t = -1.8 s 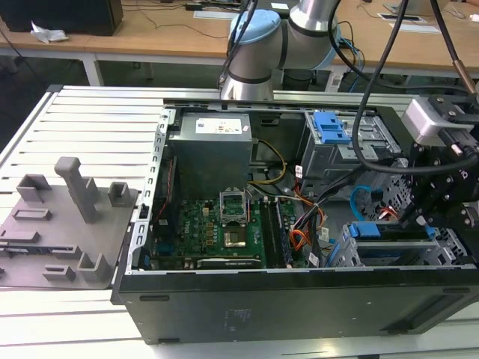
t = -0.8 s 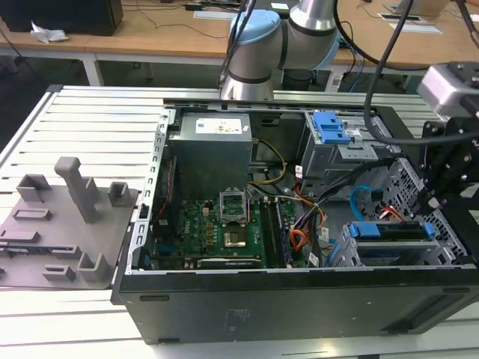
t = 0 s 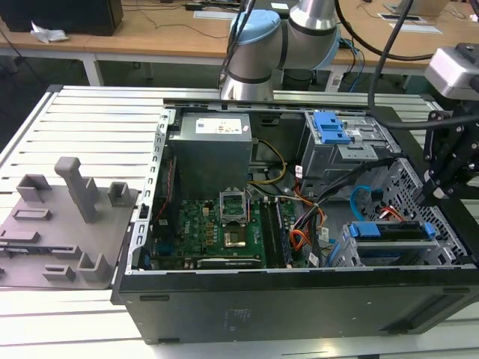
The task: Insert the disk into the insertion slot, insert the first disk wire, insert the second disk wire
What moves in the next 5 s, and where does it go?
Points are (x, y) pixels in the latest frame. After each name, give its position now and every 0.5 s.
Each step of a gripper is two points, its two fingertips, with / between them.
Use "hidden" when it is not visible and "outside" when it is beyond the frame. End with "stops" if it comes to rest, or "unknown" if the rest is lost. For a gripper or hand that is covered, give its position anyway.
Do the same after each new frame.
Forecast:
gripper: (419, 201)/(419, 202) (406, 201)/(406, 202) (406, 201)/(406, 202) (406, 201)/(406, 202) (404, 199)/(407, 204) (401, 193)/(410, 210) (397, 185)/(406, 202) (393, 181)/(404, 197) (382, 182)/(392, 198) (371, 189)/(380, 205) (369, 191)/(378, 206)

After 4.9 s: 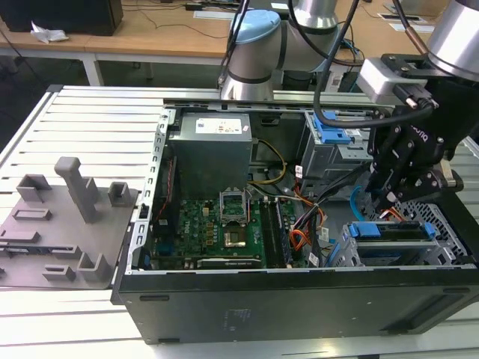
blue SATA cable with black connector: (364, 200) (364, 201) (364, 202) (364, 203) (365, 205) (367, 206) (368, 207) (369, 209) stops
gripper: (369, 191)/(378, 206) (372, 195)/(375, 202) (372, 197)/(374, 201) (375, 203)/(378, 207) (378, 209)/(381, 213) (379, 212)/(381, 216) (383, 213)/(386, 217) (384, 215)/(387, 219) (385, 217)/(388, 221) (385, 218)/(387, 222) (389, 218)/(391, 222)

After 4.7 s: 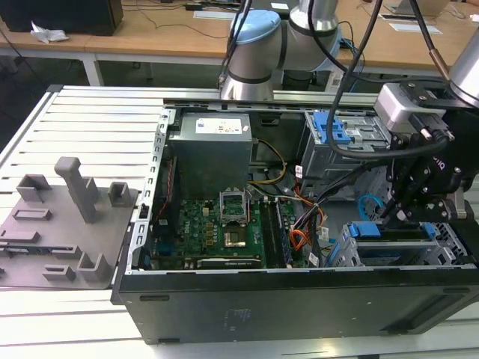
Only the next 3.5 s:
gripper: (387, 218)/(389, 222) (391, 217)/(393, 221) (392, 218)/(394, 222) (391, 219)/(393, 224) (390, 221)/(392, 225) (390, 221)/(392, 226) (392, 214)/(397, 223) (397, 211)/(399, 214)

